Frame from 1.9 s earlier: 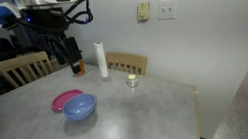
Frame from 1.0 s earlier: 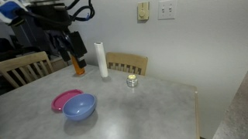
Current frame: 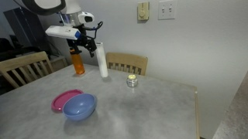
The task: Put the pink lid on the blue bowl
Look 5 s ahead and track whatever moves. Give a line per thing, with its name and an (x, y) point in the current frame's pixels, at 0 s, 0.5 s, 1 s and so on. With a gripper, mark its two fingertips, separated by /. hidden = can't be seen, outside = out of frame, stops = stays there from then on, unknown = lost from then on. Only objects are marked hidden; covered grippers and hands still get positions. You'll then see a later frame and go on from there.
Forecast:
gripper: (92, 56)/(79, 54) (86, 58)/(73, 55) (84, 59)/(74, 54) (69, 63)/(64, 57) (77, 78)/(72, 70) (80, 79)/(75, 71) (70, 78)/(71, 71) (69, 79)/(75, 74) (63, 89)/(70, 85) (72, 92)/(77, 89) (72, 93)/(77, 91)

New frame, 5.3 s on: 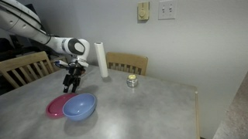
gripper: (66, 93)/(73, 92) (66, 91)/(73, 91) (71, 94)/(78, 93) (71, 93)/(77, 92) (69, 93)/(75, 91) (68, 93)/(75, 91) (68, 94)/(75, 92) (69, 93)/(75, 91) (69, 93)/(75, 91) (72, 92)/(79, 89) (72, 90)/(79, 87)

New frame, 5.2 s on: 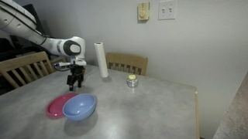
pink lid: (63, 105) (63, 105) (63, 105) (63, 105) (63, 105) (64, 104) (66, 102) (66, 102) (63, 102) (61, 91) (65, 85)
gripper: (72, 91)/(79, 87) (71, 91)/(78, 88) (70, 92)/(78, 88) (69, 93)/(78, 89) (68, 96)/(77, 91) (70, 96)/(78, 91) (76, 94)/(78, 92) (75, 94)/(76, 93) (71, 93)/(72, 92) (69, 82)/(70, 82) (72, 78)/(73, 78)

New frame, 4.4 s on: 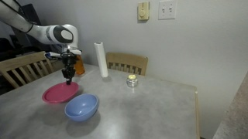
pink lid: (61, 93) (64, 86) (69, 88) (72, 91) (77, 95) (82, 100) (87, 104) (85, 106) (82, 107) stops
gripper: (69, 84)/(70, 84) (71, 78)/(72, 78) (76, 80)/(76, 80) (80, 82)/(80, 82) (86, 88)/(86, 88) (92, 96)/(92, 95) (90, 94)/(90, 94) (84, 96)/(84, 96) (81, 98)/(81, 96) (77, 90)/(79, 89) (72, 84)/(74, 84)

